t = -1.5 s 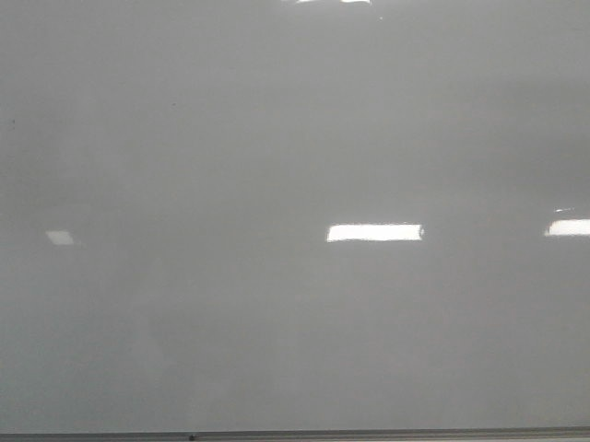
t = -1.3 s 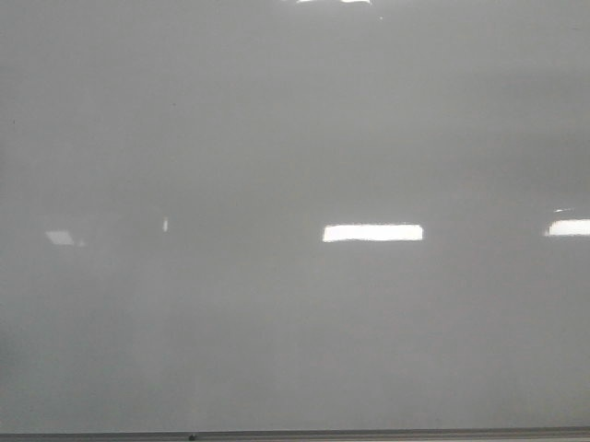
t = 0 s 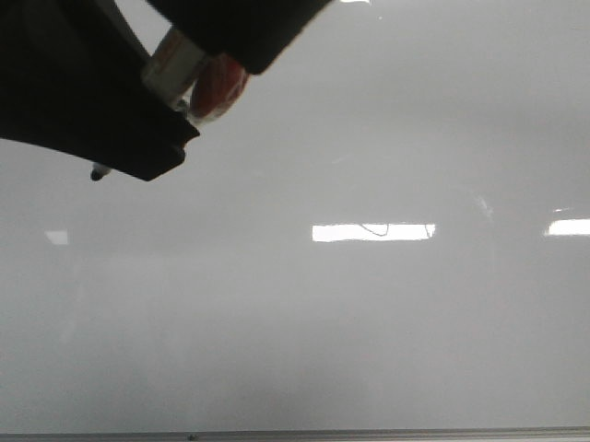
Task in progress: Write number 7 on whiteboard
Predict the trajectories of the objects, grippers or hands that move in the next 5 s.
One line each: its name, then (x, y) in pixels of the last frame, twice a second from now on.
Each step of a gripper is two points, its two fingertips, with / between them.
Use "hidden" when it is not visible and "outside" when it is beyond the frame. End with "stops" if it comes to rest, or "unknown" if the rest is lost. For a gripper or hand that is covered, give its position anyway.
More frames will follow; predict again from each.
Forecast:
black whiteboard marker with red attachment: (179, 63) (179, 66) (179, 69) (295, 52) (404, 35) (315, 36) (282, 72) (329, 87) (342, 123) (334, 151) (348, 131)
left gripper: (181, 153)/(175, 118) (184, 154)/(179, 119) (187, 155)/(182, 120) (190, 145)/(189, 111) (194, 127)/(197, 100) (192, 135)/(199, 105) (185, 145)/(192, 115) (183, 149)/(190, 118) (183, 149)/(190, 118) (183, 149)/(190, 118) (186, 144)/(193, 113)
right gripper: (238, 59)/(195, 31) (241, 69)/(194, 36) (245, 79)/(192, 41) (353, 58)/(312, 26) (453, 35)/(424, 11) (345, 44)/(328, 22) (306, 79)/(290, 60) (352, 94)/(337, 75) (365, 129)/(349, 110) (357, 158)/(340, 139) (382, 138)/(358, 115)

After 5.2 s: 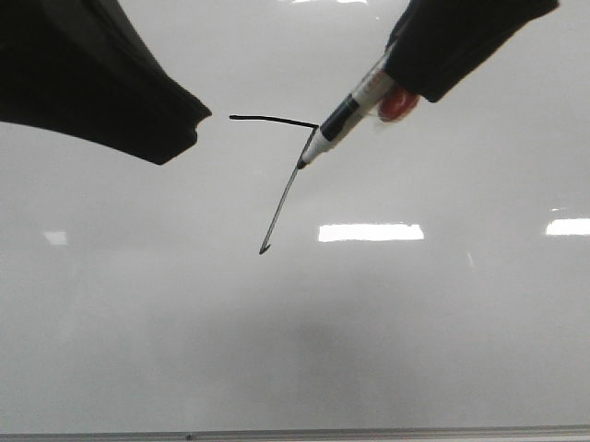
black whiteboard marker with red attachment: (376, 85) (301, 65) (246, 48) (182, 46) hidden hidden hidden hidden hidden hidden hidden
left gripper: (192, 136)/(197, 107) (205, 146)/(198, 83) (211, 127)/(203, 80) (168, 120)/(162, 85) outside outside outside outside outside outside outside
right gripper: (424, 91)/(392, 63) (369, 74)/(329, 35) (318, 59)/(272, 20) (248, 27)/(211, 6) outside outside outside outside outside outside outside

